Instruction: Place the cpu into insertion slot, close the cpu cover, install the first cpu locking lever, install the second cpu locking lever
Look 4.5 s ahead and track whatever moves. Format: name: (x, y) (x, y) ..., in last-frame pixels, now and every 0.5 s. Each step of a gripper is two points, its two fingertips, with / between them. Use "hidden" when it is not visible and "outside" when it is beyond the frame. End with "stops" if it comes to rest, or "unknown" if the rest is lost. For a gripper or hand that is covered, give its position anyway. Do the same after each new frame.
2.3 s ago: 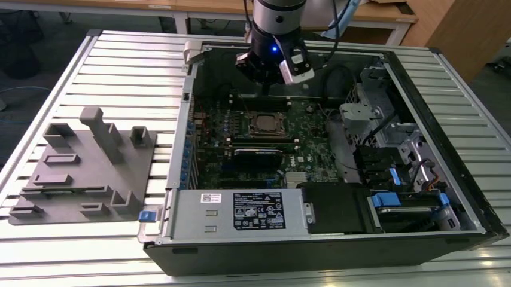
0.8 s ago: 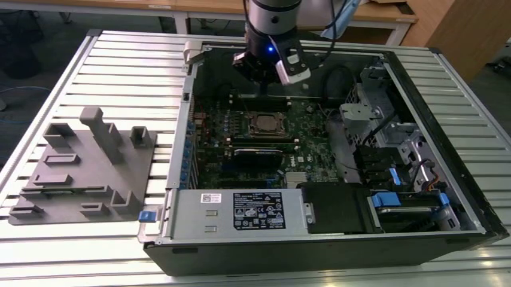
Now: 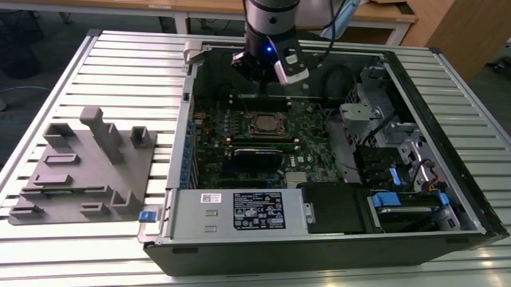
gripper: (264, 96)/(263, 96) (263, 95)/(263, 95) (263, 95)/(263, 95) (262, 95)/(262, 95) (262, 95)/(262, 95) (262, 95)/(262, 95) (260, 95)/(260, 95) (258, 95)/(257, 95) (254, 95)/(254, 95) (249, 96)/(249, 96)

